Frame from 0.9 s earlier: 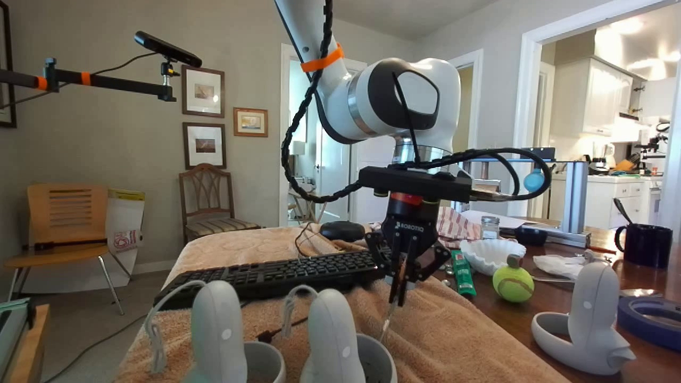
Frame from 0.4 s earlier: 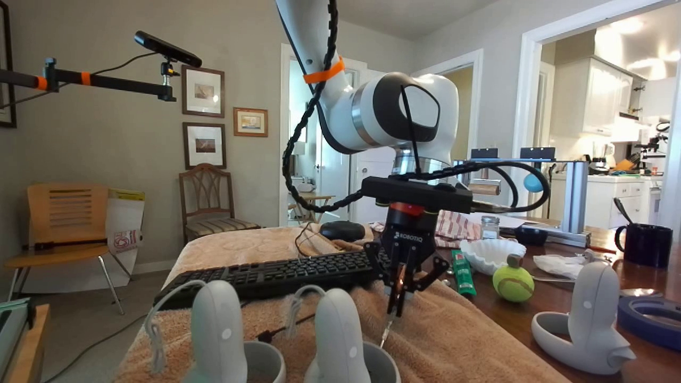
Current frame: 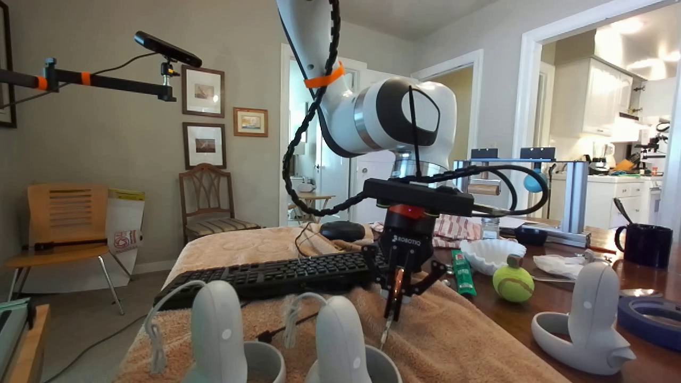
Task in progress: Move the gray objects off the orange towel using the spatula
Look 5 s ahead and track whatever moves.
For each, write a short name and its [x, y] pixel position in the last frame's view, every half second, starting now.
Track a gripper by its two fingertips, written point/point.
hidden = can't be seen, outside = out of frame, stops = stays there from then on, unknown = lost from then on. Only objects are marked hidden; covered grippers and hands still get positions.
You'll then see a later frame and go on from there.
metal spatula with orange handle: [384, 339] [383, 345] [383, 345] [409, 340] [439, 324] [429, 320] [423, 310] [423, 295] [414, 304] [405, 312] [403, 319]
gray VR controller: [350, 353] [353, 368] hidden hidden hidden hidden hidden hidden hidden hidden hidden
gripper: [395, 320]/[390, 318] [392, 328]/[387, 327] [393, 329]/[387, 327] [418, 322]/[412, 321] [450, 293]/[445, 292] [447, 289]/[442, 289] [448, 281]/[443, 280] [452, 266]/[447, 265] [447, 268]/[443, 266] [432, 279]/[428, 277] [427, 295]/[423, 293]

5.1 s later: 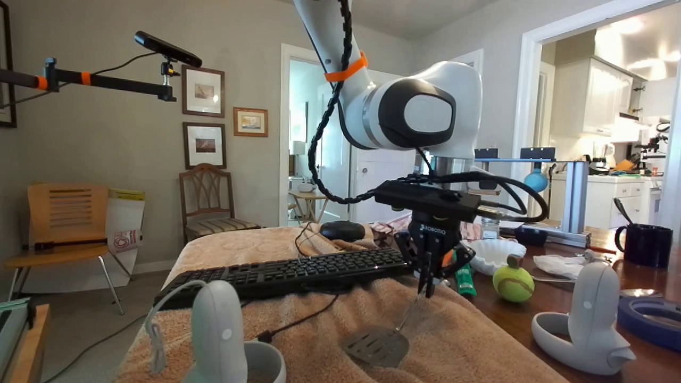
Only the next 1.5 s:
gripper: [428, 296]/[424, 294] [431, 306]/[426, 305] [443, 307]/[424, 302] [454, 249]/[406, 243]

